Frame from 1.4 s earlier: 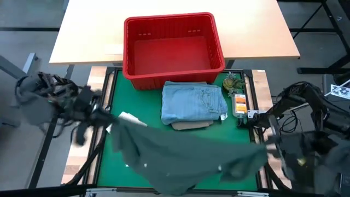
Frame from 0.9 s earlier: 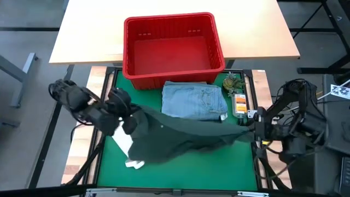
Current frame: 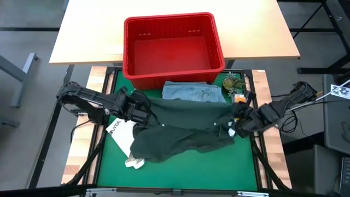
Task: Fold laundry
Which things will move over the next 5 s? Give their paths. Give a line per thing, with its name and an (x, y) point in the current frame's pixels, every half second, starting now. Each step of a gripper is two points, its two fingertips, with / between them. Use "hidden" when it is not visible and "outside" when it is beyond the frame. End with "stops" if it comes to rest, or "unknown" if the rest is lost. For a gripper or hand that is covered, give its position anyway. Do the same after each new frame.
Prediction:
left gripper: (151, 107)/(151, 105) (154, 108)/(154, 106) (157, 110)/(156, 107) (158, 112)/(157, 107) (152, 129)/(154, 120) (144, 154)/(150, 145) (143, 161)/(150, 154) (144, 161)/(150, 155) (146, 160)/(152, 154) (149, 158)/(154, 153) (151, 157)/(154, 154)
right gripper: (231, 109)/(231, 107) (228, 103)/(229, 101) (226, 97)/(226, 95) (225, 95)/(225, 90) (226, 108)/(224, 99) (226, 125)/(223, 116) (223, 139)/(218, 132) (220, 146)/(215, 138) (219, 148)/(213, 141) (217, 149)/(212, 142) (214, 150)/(211, 146)

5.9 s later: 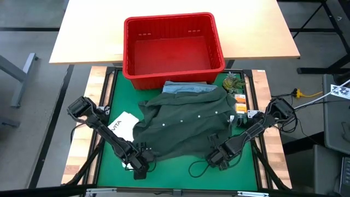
dark green buttoned shirt: (183, 125) (183, 135) (183, 141) (183, 142) (183, 141) (183, 140) (182, 138) (183, 139) (183, 139) (183, 145) (183, 146)
white printed tote bag: (129, 138) (128, 143) (126, 146) (126, 147) stops
left gripper: (153, 157)/(154, 155) (147, 171)/(148, 169) (142, 177)/(143, 176) (139, 179)/(140, 177) (139, 178)/(141, 176) (140, 177)/(143, 174) (143, 176)/(148, 169) (142, 177)/(148, 170) (145, 176)/(147, 173) (141, 181)/(142, 179) (139, 182)/(141, 180)
right gripper: (208, 154)/(207, 153) (211, 171)/(210, 170) (214, 181)/(213, 179) (214, 182)/(213, 180) (215, 182)/(212, 179) (211, 178)/(207, 173) (201, 166)/(196, 159) (212, 178)/(206, 172) (206, 177)/(204, 175) (212, 185)/(210, 182) (215, 186)/(211, 182)

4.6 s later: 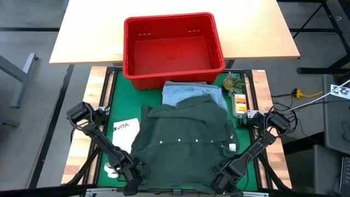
left gripper: (140, 182)/(142, 180) (139, 182)/(140, 180) (137, 183)/(142, 178) (137, 182)/(142, 175) (136, 180)/(143, 173) (136, 178)/(143, 170) (143, 155)/(149, 147) (149, 127)/(151, 117) (149, 121)/(151, 112) (149, 120)/(150, 110) (148, 118)/(149, 109)
right gripper: (213, 186)/(211, 184) (215, 187)/(211, 182) (216, 187)/(211, 181) (218, 185)/(212, 179) (220, 182)/(214, 176) (222, 180)/(217, 173) (211, 144)/(206, 136) (205, 106)/(204, 96) (203, 103)/(203, 94) stops

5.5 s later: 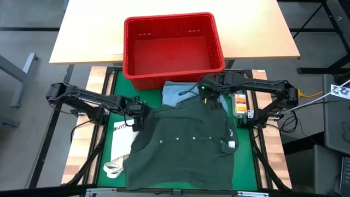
left gripper: (147, 116)/(148, 107) (148, 114)/(148, 108) (148, 112)/(148, 109) (149, 111)/(149, 109) (150, 106)/(150, 104) (149, 104)/(149, 102) (147, 107)/(147, 104) (146, 109)/(146, 107) (144, 112)/(144, 109) (142, 119)/(142, 117) (139, 127)/(140, 124)
right gripper: (202, 100)/(203, 95) (202, 98)/(202, 95) (202, 97)/(202, 95) (202, 96)/(202, 94) (205, 92)/(205, 90) (205, 92)/(205, 90) (208, 94)/(208, 92) (211, 96)/(211, 93) (213, 97)/(213, 95) (217, 111)/(216, 109) (220, 124)/(219, 122)

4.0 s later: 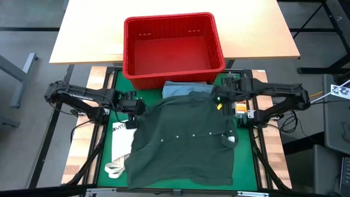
dark green buttoned shirt: (183, 141) (183, 144) (182, 147) (182, 150) stops
left gripper: (144, 112)/(144, 109) (142, 119)/(142, 117) (139, 127)/(140, 124) (136, 134)/(137, 132) (135, 137)/(138, 129) (136, 134)/(139, 125) (135, 148)/(140, 141) (134, 163)/(140, 157) (133, 178)/(140, 172) (131, 183)/(139, 177) (130, 185)/(138, 180)
right gripper: (213, 97)/(213, 95) (217, 111)/(216, 109) (220, 124)/(219, 122) (224, 138)/(223, 136) (225, 141)/(221, 133) (221, 136)/(218, 127) (221, 151)/(216, 143) (220, 165)/(215, 158) (219, 180)/(213, 173) (219, 183)/(213, 177) (220, 184)/(214, 178)

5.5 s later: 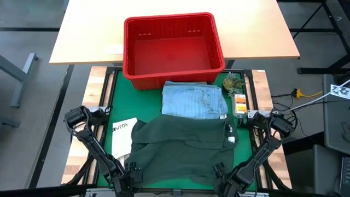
dark green buttoned shirt: (182, 150) (182, 150) (182, 161) (182, 162) (182, 155) (182, 153) (182, 150) stops
left gripper: (131, 186)/(138, 180) (135, 183)/(136, 182) (130, 190)/(131, 188) (126, 189)/(128, 187) (129, 175)/(131, 172) (133, 160)/(135, 158) (138, 146)/(139, 144) (139, 140)/(141, 138) (138, 143)/(143, 135) stops
right gripper: (219, 183)/(214, 178) (217, 180)/(215, 178) (219, 191)/(218, 189) (224, 194)/(223, 192) (224, 183)/(223, 181) (220, 166)/(219, 164) (217, 150)/(216, 148) (215, 142)/(214, 140) (217, 144)/(212, 137) (215, 146)/(209, 138) (212, 148)/(206, 140)

